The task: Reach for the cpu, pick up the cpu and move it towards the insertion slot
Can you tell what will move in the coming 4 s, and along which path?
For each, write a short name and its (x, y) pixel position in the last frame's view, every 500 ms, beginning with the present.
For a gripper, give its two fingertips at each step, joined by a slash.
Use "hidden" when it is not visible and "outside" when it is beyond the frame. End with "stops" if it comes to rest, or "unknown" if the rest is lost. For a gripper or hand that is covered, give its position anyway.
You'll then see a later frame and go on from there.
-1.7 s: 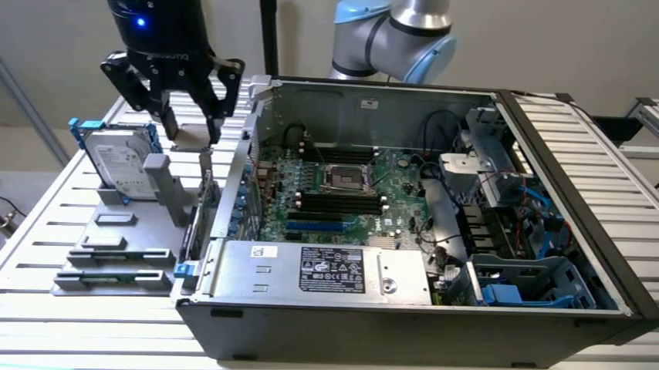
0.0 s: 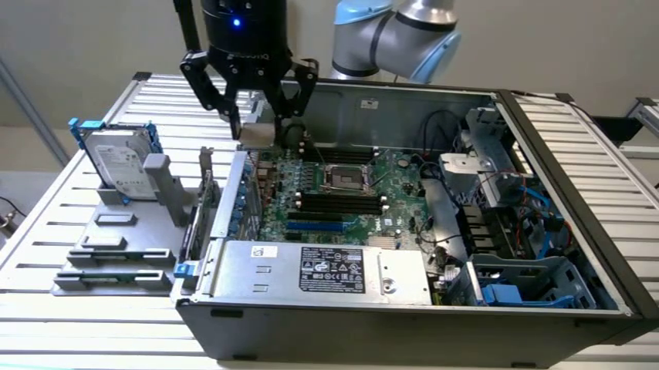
silver CPU: (257, 135) (272, 132) (286, 129) (301, 126) (315, 122) (326, 119) (334, 115) (342, 110) (348, 107)
gripper: (282, 143)/(246, 140) (300, 143)/(265, 140) (317, 141)/(282, 138) (328, 136)/(294, 133) (337, 131)/(305, 128) (346, 126)/(315, 123) (355, 121)/(324, 118) (360, 116)/(330, 113) (364, 112)/(335, 109)

